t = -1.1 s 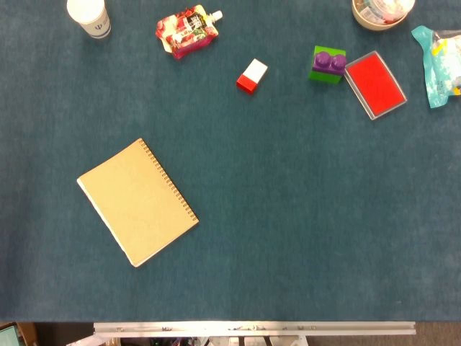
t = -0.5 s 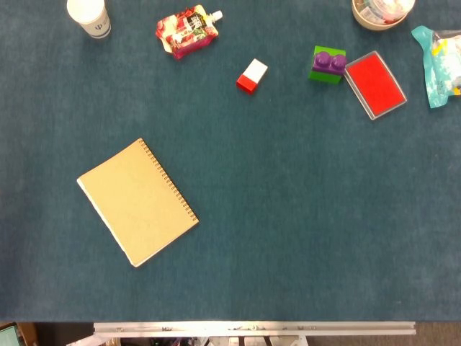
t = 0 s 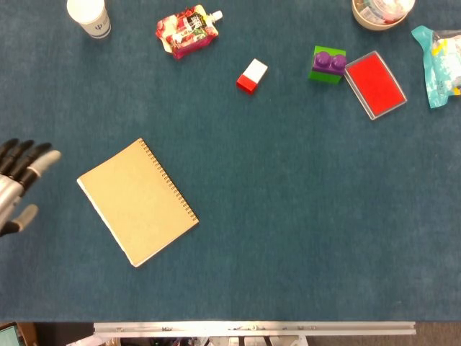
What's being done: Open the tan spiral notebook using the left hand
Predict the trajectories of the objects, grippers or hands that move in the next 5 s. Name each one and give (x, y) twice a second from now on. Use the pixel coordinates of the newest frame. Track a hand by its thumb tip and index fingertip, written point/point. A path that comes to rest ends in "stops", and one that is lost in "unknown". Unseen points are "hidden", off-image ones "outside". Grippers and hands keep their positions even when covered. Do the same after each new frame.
tan spiral notebook: (138, 202) (138, 202) (138, 202) (138, 202) (141, 201) (166, 194) (181, 190) (188, 188) (189, 188) (160, 197) (113, 207)
five-fingered robot hand: (35, 207)/(59, 154) (77, 215)/(108, 172) (95, 214)/(127, 174) (94, 215)/(125, 175) (102, 214)/(134, 174) (127, 208)/(153, 166) (147, 203)/(170, 159) (162, 197)/(188, 177) (170, 189)/(183, 184) (138, 199)/(153, 197) (105, 193)/(117, 196)

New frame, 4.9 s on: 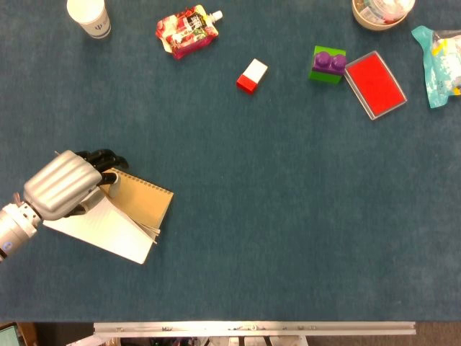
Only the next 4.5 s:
tan spiral notebook: (109, 208) (138, 206) (142, 200) (150, 193) (159, 192) (167, 194) (168, 198) stops
five-fingered robot hand: (100, 192)/(112, 196) (137, 195)/(146, 196) (170, 180)/(181, 180) (188, 171)/(201, 169) (203, 167)/(217, 164) (216, 167)/(241, 152) (220, 173)/(256, 141) (207, 156)/(239, 119) (155, 133)/(181, 88) (109, 133)/(128, 83)

